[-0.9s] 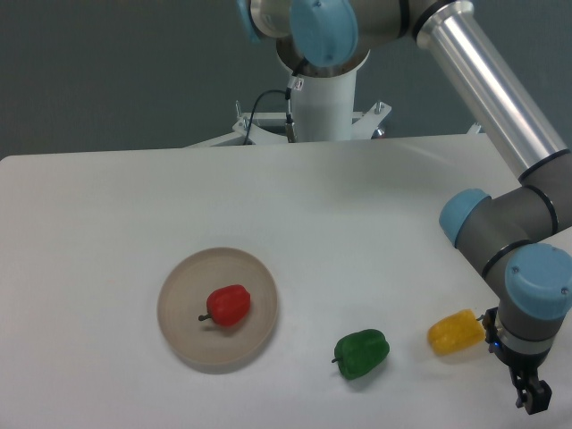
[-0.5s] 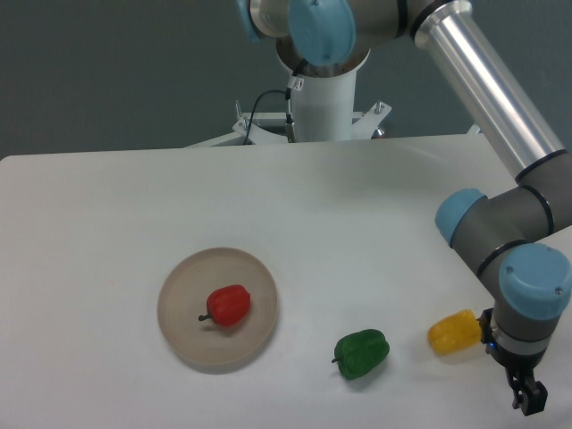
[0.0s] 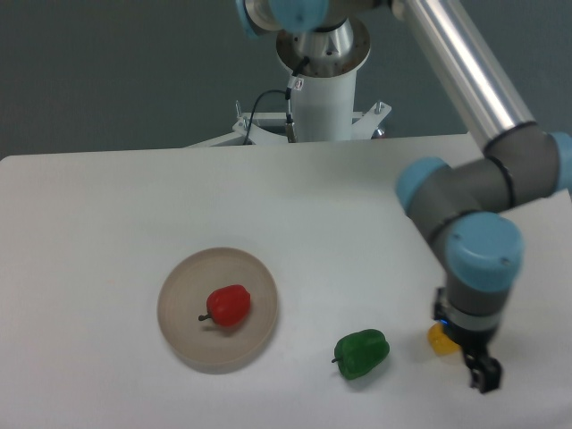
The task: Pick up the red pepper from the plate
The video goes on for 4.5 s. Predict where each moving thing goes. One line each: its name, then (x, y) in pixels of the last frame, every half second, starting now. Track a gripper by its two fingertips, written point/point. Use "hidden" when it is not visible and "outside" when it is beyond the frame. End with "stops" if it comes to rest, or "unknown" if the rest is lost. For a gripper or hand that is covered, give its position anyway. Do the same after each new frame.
black two-finger gripper: (488, 390)/(457, 345) (385, 341)/(351, 300) (303, 316)/(267, 277) (265, 315)/(228, 278) (248, 318)/(212, 282) (246, 319)/(209, 283) (246, 322)/(209, 285) (247, 325)/(211, 288) (247, 324)/(212, 289) (246, 321)/(214, 290)

